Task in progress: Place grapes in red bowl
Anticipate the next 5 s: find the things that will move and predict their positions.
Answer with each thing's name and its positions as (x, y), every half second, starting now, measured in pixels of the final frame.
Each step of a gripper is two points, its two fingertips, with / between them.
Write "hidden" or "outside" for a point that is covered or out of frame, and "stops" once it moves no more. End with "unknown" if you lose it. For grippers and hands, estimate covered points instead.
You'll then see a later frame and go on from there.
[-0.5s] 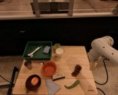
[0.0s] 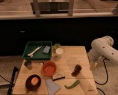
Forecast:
robot's right gripper: (91, 70)/(88, 57) (91, 70)/(88, 57) (91, 70)/(88, 57) (88, 72)/(83, 59) (87, 74)/(82, 61) (85, 74)/(80, 62) (84, 75)/(78, 63) (83, 76)/(77, 64) (83, 76)/(77, 64) stops

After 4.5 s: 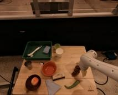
robot's right gripper: (83, 76)/(77, 64) (83, 76)/(76, 65) (84, 76)/(76, 65) (84, 76)/(76, 65) (84, 76)/(76, 65) (84, 76)/(76, 66) (84, 76)/(76, 66) (85, 76)/(76, 66) stops

